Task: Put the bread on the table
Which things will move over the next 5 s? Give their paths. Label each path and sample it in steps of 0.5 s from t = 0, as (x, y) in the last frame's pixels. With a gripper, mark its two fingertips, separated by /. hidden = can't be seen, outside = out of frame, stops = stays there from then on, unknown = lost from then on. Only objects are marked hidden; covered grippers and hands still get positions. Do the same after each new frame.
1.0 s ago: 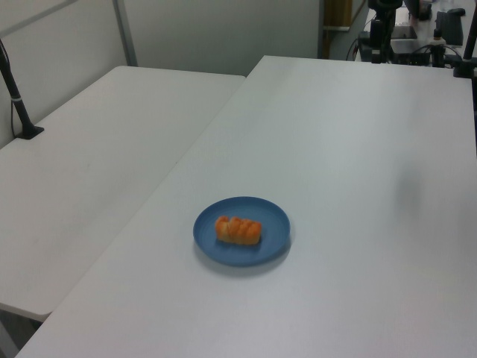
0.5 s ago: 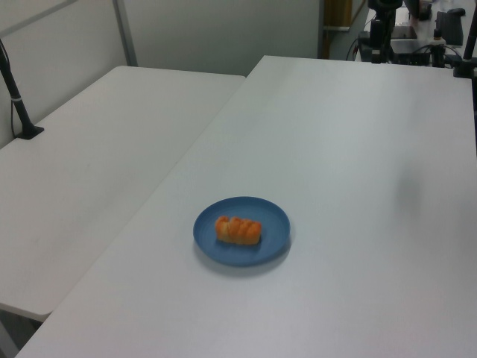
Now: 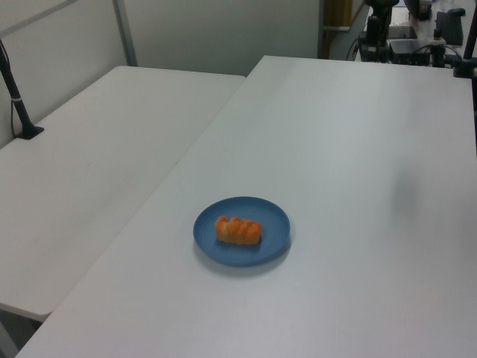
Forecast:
golden bread roll: (238, 230) (238, 230) (238, 230) (238, 230) (238, 230) (238, 230) (238, 230) (234, 226) (229, 207) (247, 183) (290, 147)
gripper: (381, 48)/(372, 61) (353, 78)/(343, 94) (305, 126)/(292, 144) (263, 165)/(249, 184) (248, 200)/(236, 223) (242, 211)/(226, 234) (243, 216)/(229, 240) (236, 225)/(228, 237) (228, 204)/(220, 213) (246, 181)/(239, 191) (289, 146)/(284, 155)

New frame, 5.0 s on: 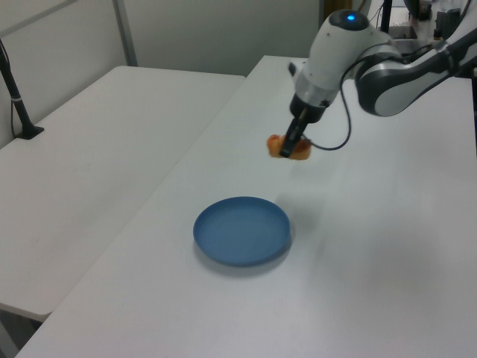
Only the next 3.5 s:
golden bread roll: (289, 147) (331, 132) (365, 124) (384, 147) (394, 168) (396, 181) stops
gripper: (289, 146)/(283, 155) (330, 132)/(327, 140) (367, 126)/(365, 133) (386, 151)/(385, 160) (393, 166)/(391, 175) (397, 178)/(393, 193) (394, 161)/(389, 181) (379, 104)/(372, 122)

